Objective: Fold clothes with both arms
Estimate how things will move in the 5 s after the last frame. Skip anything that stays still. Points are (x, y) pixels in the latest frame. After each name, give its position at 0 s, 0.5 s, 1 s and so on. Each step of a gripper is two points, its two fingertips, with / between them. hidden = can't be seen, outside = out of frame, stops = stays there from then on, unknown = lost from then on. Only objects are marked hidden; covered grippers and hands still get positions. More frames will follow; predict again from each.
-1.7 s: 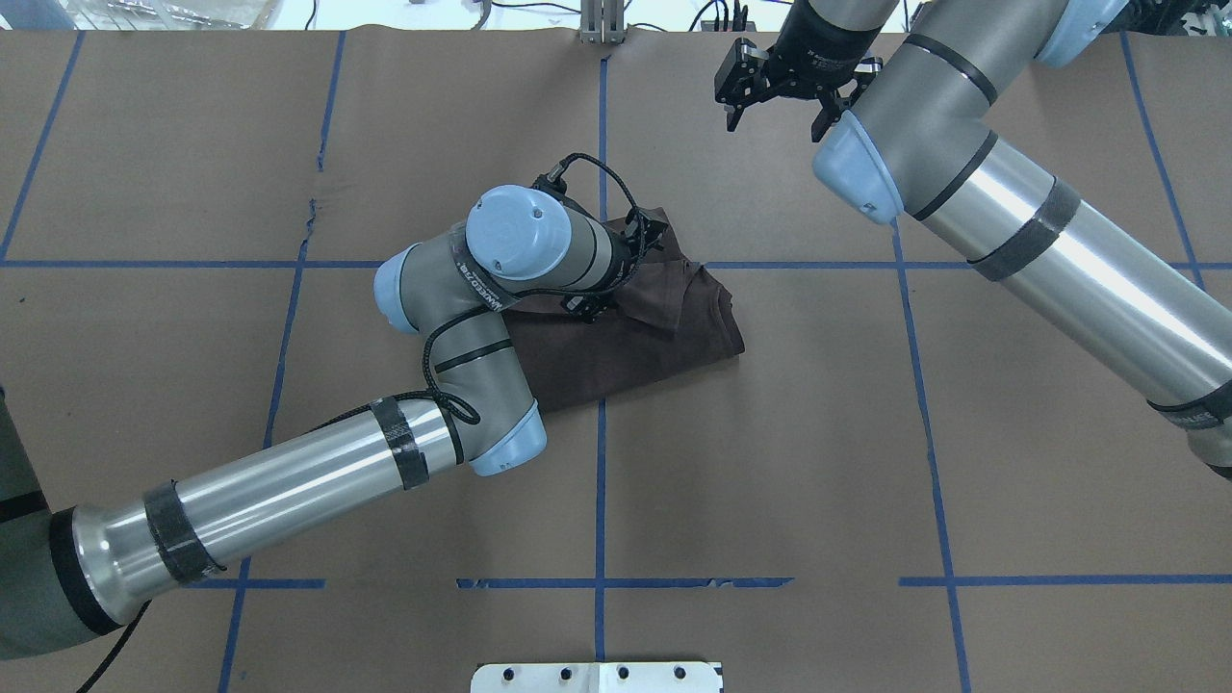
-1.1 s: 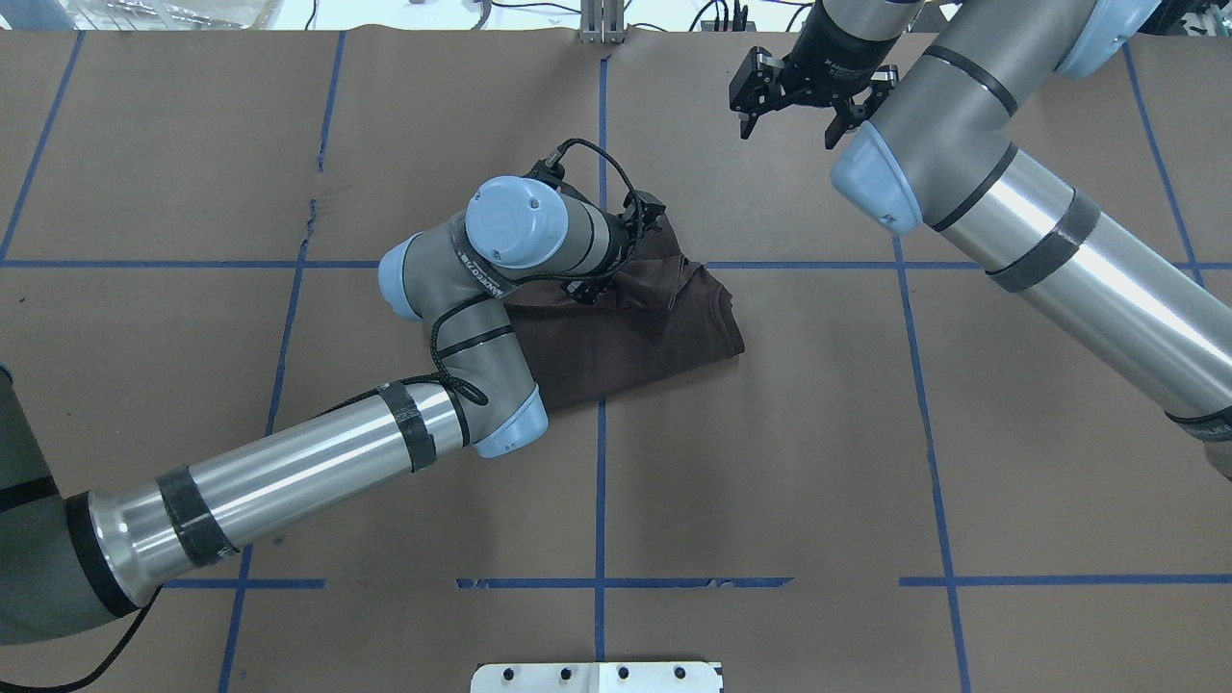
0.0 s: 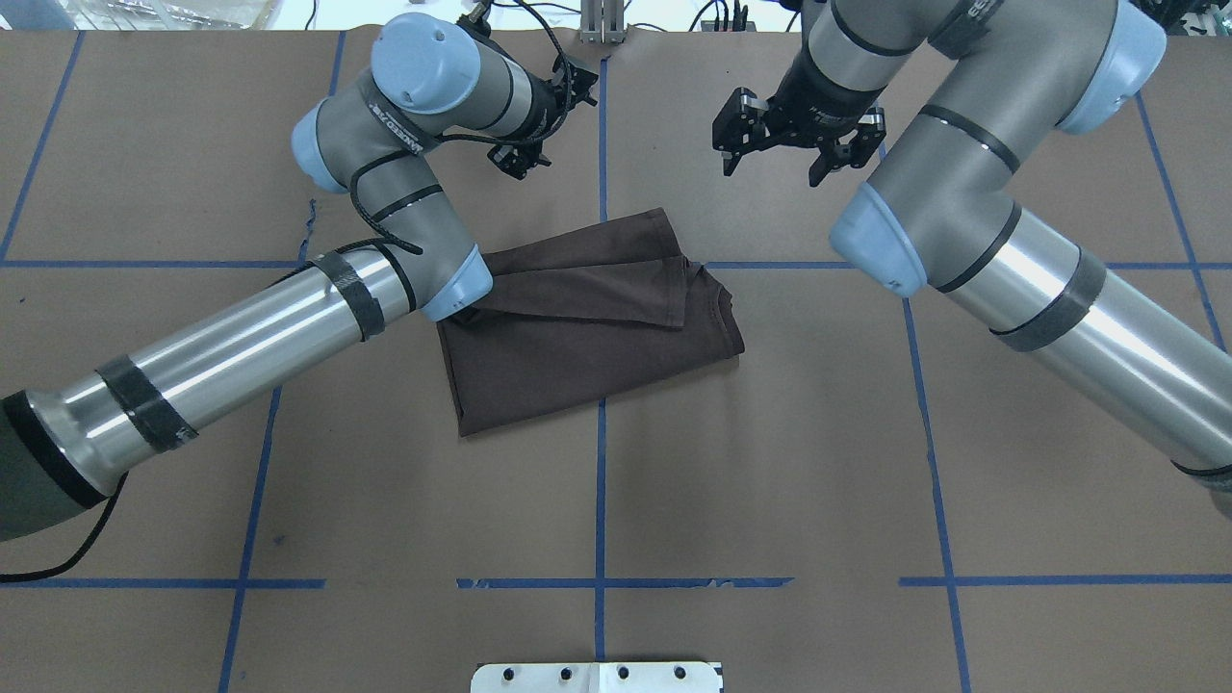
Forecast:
robot's left gripper: (544, 158)/(587, 104) (423, 143)/(472, 94) (297, 123)/(355, 79) (275, 123)/(333, 82) (278, 122)/(337, 81) (281, 121)/(339, 80) (283, 120)/(342, 78) stops
robot's right gripper: (726, 173)/(804, 183) (651, 205)/(725, 230) (588, 211)/(649, 249) (580, 236)/(631, 276) (612, 253)/(644, 297) (628, 267)/(654, 309) (634, 284)/(655, 321) (639, 303)/(641, 305) (639, 302)/(642, 307) (633, 291)/(655, 327) (638, 299)/(659, 334)

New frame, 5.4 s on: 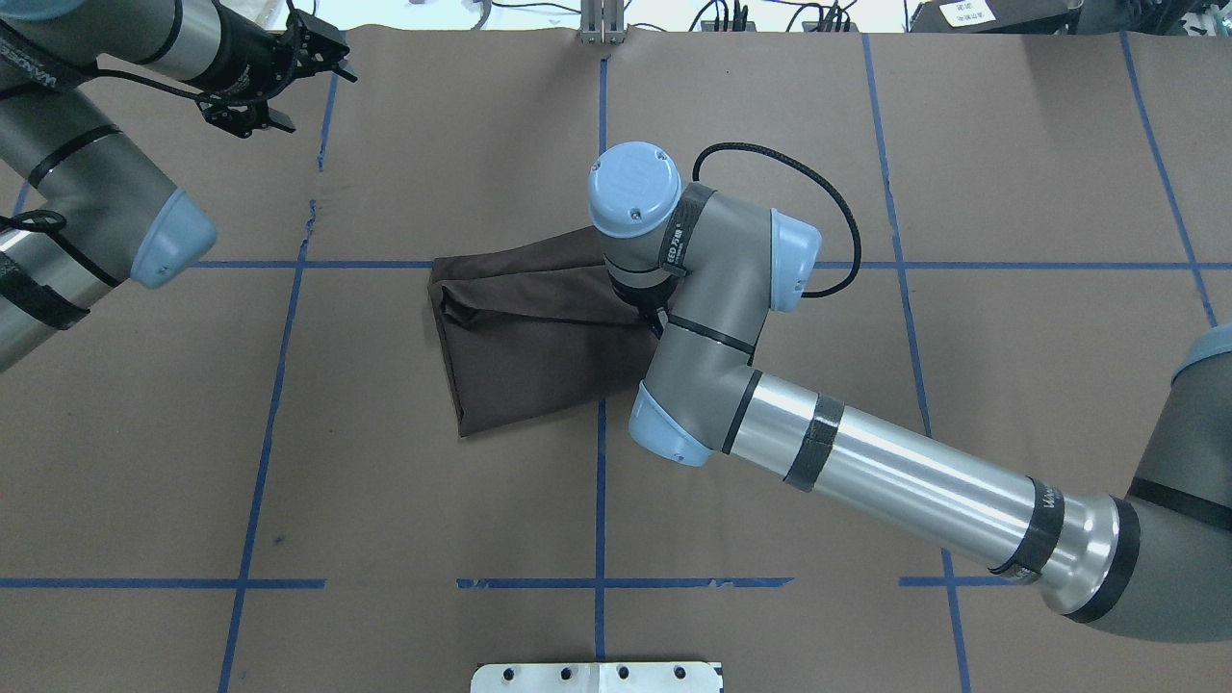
robot's left gripper: (293, 123)/(351, 77) (295, 124)/(352, 79) (294, 124)/(352, 79) (294, 124)/(351, 79) (290, 131)/(348, 86) (221, 156)/(284, 122) (33, 156)/(105, 149) outside outside outside outside
robot's right gripper: (649, 314)/(650, 317) (655, 285)/(655, 285) (645, 223)/(645, 223) (612, 161)/(622, 180) (645, 97)/(684, 153) (802, 77)/(862, 117) (1008, 96)/(1079, 117) outside outside outside outside

